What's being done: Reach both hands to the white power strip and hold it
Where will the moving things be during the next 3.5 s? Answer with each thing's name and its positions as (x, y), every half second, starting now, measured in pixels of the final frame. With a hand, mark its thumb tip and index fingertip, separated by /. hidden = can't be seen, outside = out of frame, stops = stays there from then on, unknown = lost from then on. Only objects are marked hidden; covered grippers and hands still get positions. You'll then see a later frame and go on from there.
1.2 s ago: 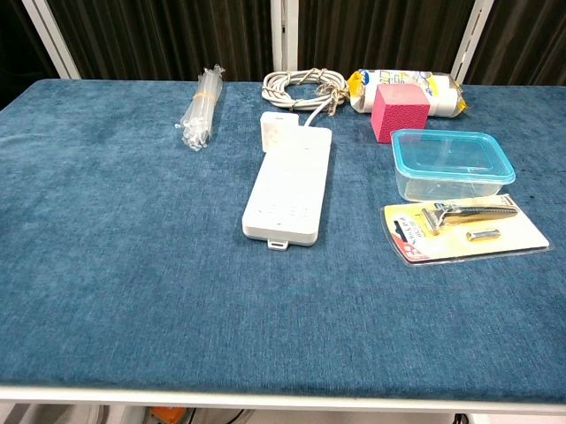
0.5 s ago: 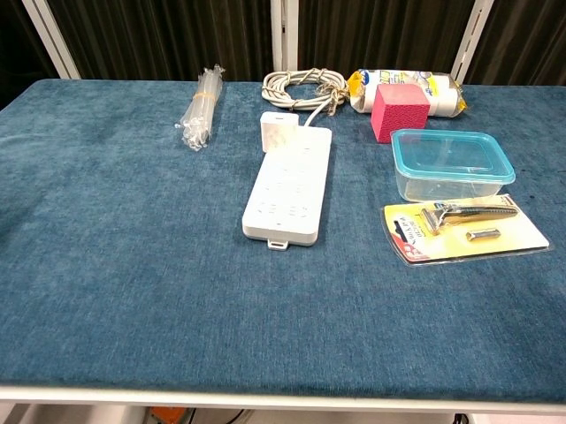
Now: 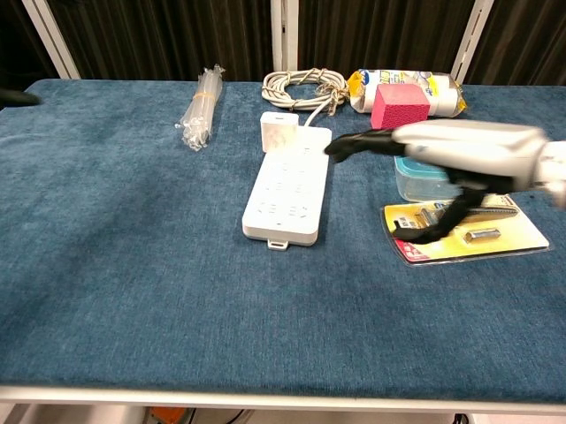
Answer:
white charger plug: (279, 133) (279, 133) (279, 133) (279, 133) (278, 133) (277, 133) (274, 130) (267, 114)
left robot hand: (0, 159)/(42, 101) (205, 120)/(256, 64) (256, 144)/(301, 99) (276, 145)/(305, 117) (285, 145)/(300, 132) (288, 143)/(297, 138) (286, 135)/(294, 128) (279, 116)/(286, 108)
right robot hand: (392, 233)/(335, 161) (330, 249)/(292, 206) (317, 238)/(287, 201) (313, 234)/(283, 199) (313, 227)/(282, 198) stops

